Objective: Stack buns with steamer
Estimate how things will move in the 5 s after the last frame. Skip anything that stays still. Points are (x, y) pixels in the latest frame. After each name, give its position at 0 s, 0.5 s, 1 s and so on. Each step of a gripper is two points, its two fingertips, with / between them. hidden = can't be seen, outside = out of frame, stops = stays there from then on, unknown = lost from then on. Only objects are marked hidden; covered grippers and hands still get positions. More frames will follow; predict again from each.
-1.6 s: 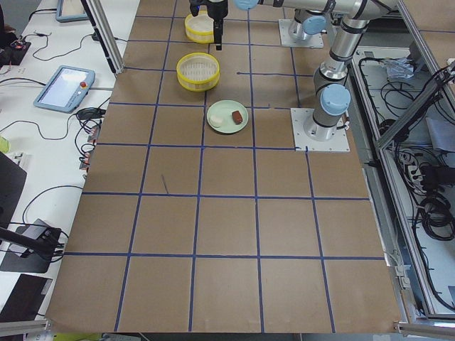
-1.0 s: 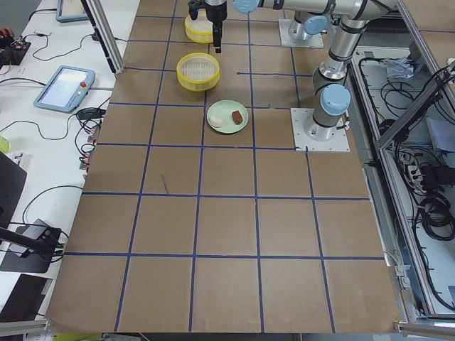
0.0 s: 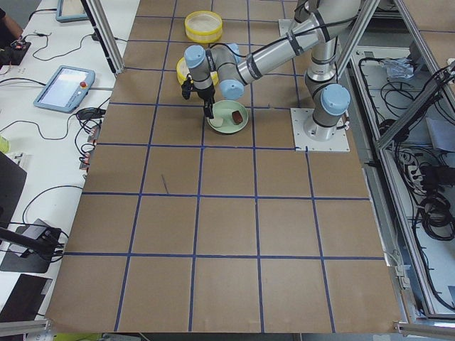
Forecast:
white bun: (216, 121) (217, 119) (217, 117) (212, 105) (203, 82) (205, 68) (201, 70) (200, 70) hidden hidden (200, 70)
robot's left gripper: (212, 118)/(213, 104) (214, 126)/(215, 116) (217, 121)/(217, 120) (207, 108)/(207, 107) (200, 80)/(199, 77) (203, 66)/(202, 61) (203, 66)/(201, 55) (211, 84)/(210, 72) (231, 106)/(232, 95) (241, 118)/(242, 107) (237, 114)/(238, 111)
robot's right gripper: (220, 0)/outside outside (218, 0)/outside (213, 1)/outside outside outside outside (200, 5)/outside (201, 18)/(201, 11) (202, 19)/(202, 15) (199, 13)/(199, 12)

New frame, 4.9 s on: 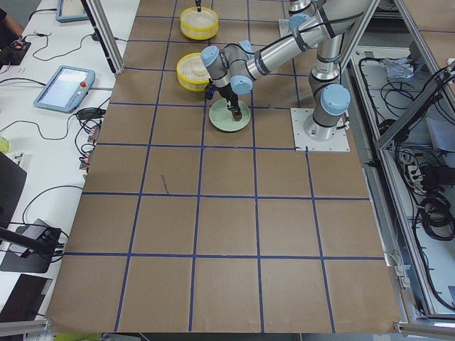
brown bun: (237, 114) (226, 89) (215, 63) (215, 55) (218, 53) (221, 51) (223, 50) (223, 50) (219, 51) (210, 54) (200, 56)
yellow steamer basket: (199, 23) (194, 29) (188, 35) (189, 42) (193, 50) (196, 58) (197, 61) stops
robot's left gripper: (239, 115)/(239, 111) (225, 100)/(225, 99) (214, 64)/(214, 63) (219, 52)/(219, 51) (224, 50)/(224, 49) (225, 50)/(225, 49) (225, 50)/(225, 49) (225, 50)/(225, 49) (225, 50)/(225, 49) (211, 50)/(211, 49) (198, 51)/(198, 50)
robot's right gripper: (200, 13)/(200, 13) (196, 12)/(196, 11) (194, 22)/(195, 21) (197, 35)/(197, 34) (201, 46)/(201, 45) (205, 50)/(206, 49) (206, 50)/(207, 49) (197, 40)/(202, 33) (203, 1)/outside outside outside

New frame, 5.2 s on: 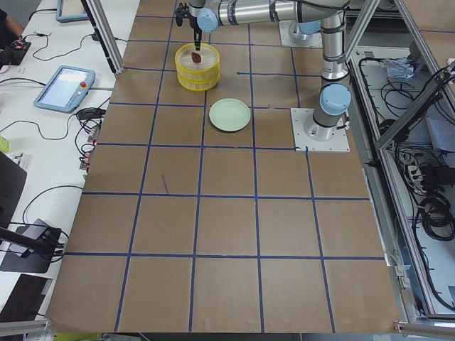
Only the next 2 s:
brown bun: (196, 58) (184, 60) stops
robot's left gripper: (198, 51)/(198, 49) (202, 46)/(202, 34) (217, 46)/(217, 33) (223, 50)/(224, 36) (222, 50)/(224, 36)

